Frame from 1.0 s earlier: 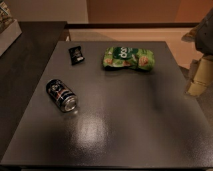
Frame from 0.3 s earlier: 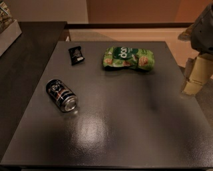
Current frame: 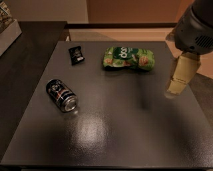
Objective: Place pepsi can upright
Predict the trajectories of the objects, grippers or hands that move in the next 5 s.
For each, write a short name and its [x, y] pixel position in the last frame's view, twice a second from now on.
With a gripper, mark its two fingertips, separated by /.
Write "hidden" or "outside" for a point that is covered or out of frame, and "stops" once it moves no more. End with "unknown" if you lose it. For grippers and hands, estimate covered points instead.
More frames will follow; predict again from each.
blue pepsi can: [62, 96] [62, 96] [62, 96] [62, 96] [62, 96] [62, 96] [62, 96] [62, 96] [62, 96] [64, 94] [65, 89]
robot gripper: [170, 96]/[166, 39] [141, 91]/[144, 38] [110, 88]/[119, 37] [86, 90]/[105, 43] [64, 94]/[99, 53] [50, 98]/[92, 59] [41, 100]/[87, 63] [39, 101]/[85, 66] [43, 103]/[88, 69] [55, 104]/[83, 82] [60, 100]/[78, 84]

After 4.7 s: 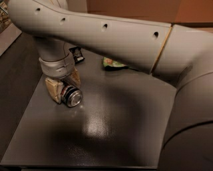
blue pepsi can: [65, 92] [65, 87] [66, 78] [67, 68] [64, 62] [62, 66] [66, 72] [73, 79] [78, 82] [82, 82] [85, 80]
robot gripper: [59, 103]/[79, 87] [61, 98]/[77, 82] [62, 90]/[73, 75] [61, 79]/[68, 66] [56, 72]/[61, 59] [57, 78]/[61, 61] [62, 84]/[64, 65] [69, 91]/[69, 70] [74, 93]/[75, 71] [77, 93]/[80, 71] [79, 91]/[83, 71]

